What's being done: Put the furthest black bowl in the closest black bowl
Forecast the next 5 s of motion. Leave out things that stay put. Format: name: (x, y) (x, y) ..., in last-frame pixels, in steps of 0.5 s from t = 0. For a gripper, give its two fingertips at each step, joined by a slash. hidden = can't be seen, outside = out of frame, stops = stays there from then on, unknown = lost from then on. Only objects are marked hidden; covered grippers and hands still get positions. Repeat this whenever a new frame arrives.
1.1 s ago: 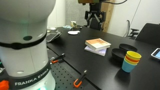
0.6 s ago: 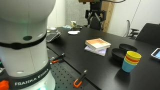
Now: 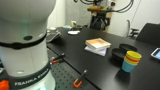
black bowl: (128, 49) (128, 49) (128, 49) (128, 49) (128, 49) (128, 49) (124, 47) (122, 46) stops
gripper: (104, 30)/(95, 28) (113, 34)/(104, 33) (120, 38)/(111, 37) (124, 42)/(115, 42) (121, 47)/(113, 46) (120, 49)/(115, 48) (116, 46)/(115, 46) (115, 40)/(114, 40) (116, 36)/(114, 36) (116, 39)/(110, 39) (116, 42)/(109, 42)

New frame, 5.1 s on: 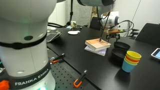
black bowl: (122, 46) (123, 46) (124, 47) (127, 44) (129, 38) (134, 30) (133, 31) (134, 38) (130, 46) (127, 50) (123, 54)
gripper: (116, 42)/(109, 42) (117, 44)/(111, 44) (117, 45)/(116, 46) (120, 44)/(119, 44) (121, 37)/(120, 37) (125, 28)/(124, 29) (124, 29)/(123, 29) (123, 35)/(122, 35) (120, 42)/(119, 42) (119, 47)/(117, 47) (122, 43)/(114, 41)

